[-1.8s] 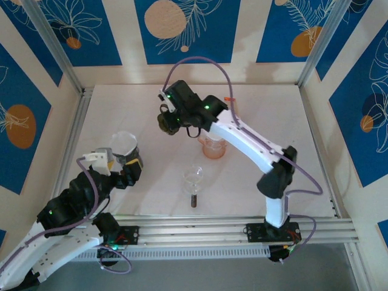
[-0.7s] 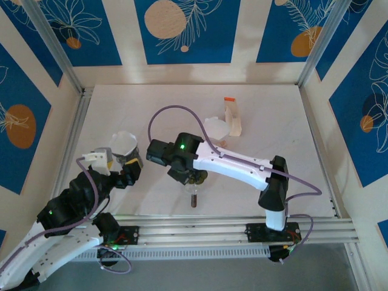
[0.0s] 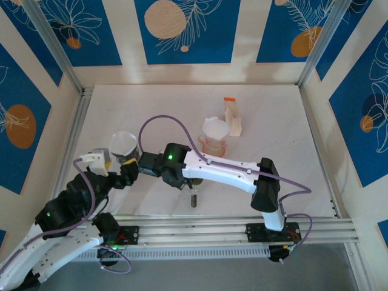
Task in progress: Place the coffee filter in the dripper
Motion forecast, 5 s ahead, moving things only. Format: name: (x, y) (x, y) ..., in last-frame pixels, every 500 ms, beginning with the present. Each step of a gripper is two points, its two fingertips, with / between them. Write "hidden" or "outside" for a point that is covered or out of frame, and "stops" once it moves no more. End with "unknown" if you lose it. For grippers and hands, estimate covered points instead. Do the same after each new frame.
robot's left gripper: (112, 159)/(135, 159) (112, 159)/(135, 159) (112, 159)/(135, 159) (122, 156)/(144, 157) (128, 156)/(149, 157) (136, 155)/(157, 156) (139, 153)/(160, 154) stops
robot's right gripper: (184, 173)/(185, 172) (185, 178)/(188, 172) (178, 172)/(188, 159) (216, 121)/(224, 118) (236, 113)/(240, 114) (231, 117)/(235, 117) (231, 120)/(236, 120) (231, 121)/(232, 121) (237, 120)/(238, 120) (246, 121)/(246, 121) (246, 111)/(247, 111)

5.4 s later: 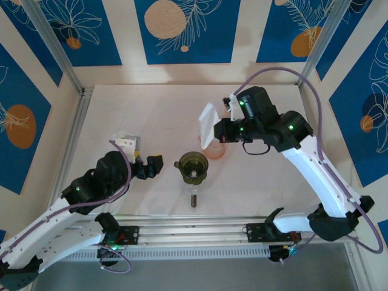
white paper coffee filter: (208, 126) (199, 152) (195, 161) (193, 164) stops
robot's left gripper: (139, 151)/(160, 155) (138, 151)/(159, 155) (141, 153)/(161, 158) (152, 156)/(171, 162) (163, 155)/(177, 158) (166, 155)/(180, 158) (169, 155)/(182, 157) (172, 160)/(184, 161) (172, 165)/(181, 166) (172, 165)/(181, 166) (172, 163)/(184, 163)
robot's right gripper: (215, 131)/(216, 131) (203, 159)/(204, 159) (202, 160)/(203, 160) (194, 163)/(200, 161) (199, 160)/(210, 155) (202, 157)/(206, 155) (201, 159)/(201, 158) (200, 159)/(201, 158) (200, 159)/(201, 158) (204, 161)/(214, 155) (204, 166)/(214, 160)

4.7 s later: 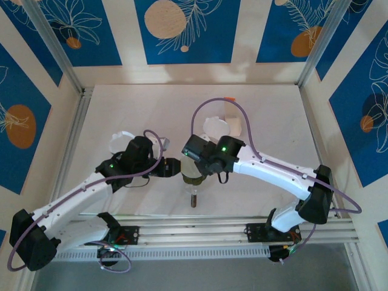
robot's left gripper: (172, 165)/(181, 166) (172, 162)/(184, 162) (169, 160)/(181, 159) (169, 160)/(181, 159) (170, 161)/(182, 160) (170, 161)/(182, 160) (170, 161)/(183, 159) (156, 139)/(169, 137) (96, 135)/(99, 132) (106, 166)/(107, 165) (113, 167)/(113, 166)
robot's right gripper: (205, 165)/(215, 160) (204, 166)/(214, 160) (203, 165)/(213, 160) (194, 161)/(206, 155) (194, 169)/(206, 163) (194, 166)/(207, 160) (205, 148)/(219, 144) (213, 149)/(227, 145) (215, 153)/(229, 149) (224, 155)/(237, 152) (225, 152)/(239, 149)

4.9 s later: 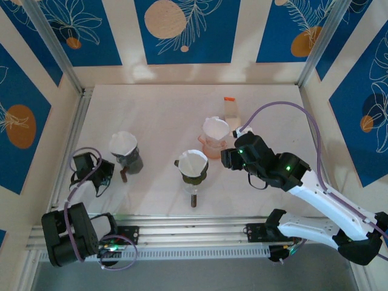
grey carafe with lined dripper: (127, 153) (132, 152) (156, 149) (165, 147) stops
robot's left gripper: (113, 167)/(113, 166) (124, 162)/(124, 162) (145, 156)/(145, 155) (150, 152)/(150, 151) (117, 141)/(125, 130) (99, 139)/(120, 131) (102, 145)/(123, 140) (107, 144)/(128, 142) (106, 141)/(127, 139) stops
robot's right gripper: (225, 152)/(239, 150) (226, 152)/(240, 149) (226, 154)/(240, 151) (226, 154)/(240, 152) (230, 144)/(254, 144) (253, 135)/(277, 143) (254, 134)/(278, 142) (254, 134)/(277, 140) (249, 139)/(270, 140) (248, 135)/(268, 136) (248, 134)/(267, 135)

